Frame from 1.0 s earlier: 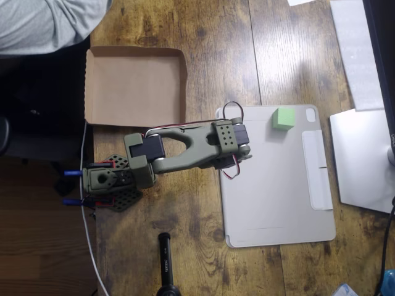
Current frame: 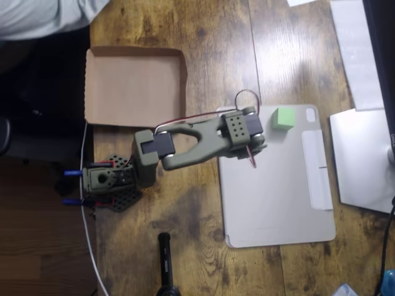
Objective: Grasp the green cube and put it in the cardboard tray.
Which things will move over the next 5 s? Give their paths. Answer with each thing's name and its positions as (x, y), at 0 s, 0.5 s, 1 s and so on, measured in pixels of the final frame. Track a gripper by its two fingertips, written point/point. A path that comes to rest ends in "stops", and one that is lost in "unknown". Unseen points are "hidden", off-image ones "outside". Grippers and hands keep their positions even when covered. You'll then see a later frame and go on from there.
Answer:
olive green robot gripper: (230, 148)/(235, 147) (249, 128)/(254, 125) (250, 108)/(255, 105) (260, 119)/(265, 117) (262, 120)/(272, 115) (264, 113)/(294, 96) (271, 127)/(302, 113) (271, 128)/(297, 116) (270, 125)/(299, 113) (270, 123)/(300, 109) (269, 122)/(292, 111)

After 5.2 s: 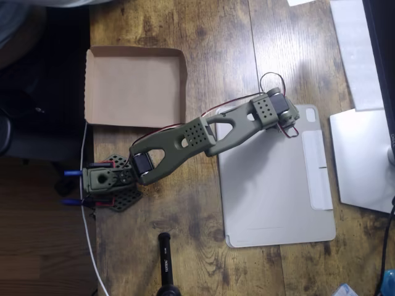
green cube: hidden (276, 115) (281, 118) (281, 118) (281, 118) (280, 118) (275, 118) (268, 117) hidden (165, 105) (163, 109)
olive green robot gripper: (268, 122)/(286, 113) (265, 117)/(278, 111) (257, 118)/(266, 113) (263, 120)/(280, 110) (269, 122)/(292, 107) (269, 123)/(288, 112) (265, 122)/(283, 112) (235, 115)/(252, 104) (182, 108)/(193, 92) (161, 109)/(174, 85) (183, 121)/(199, 102)

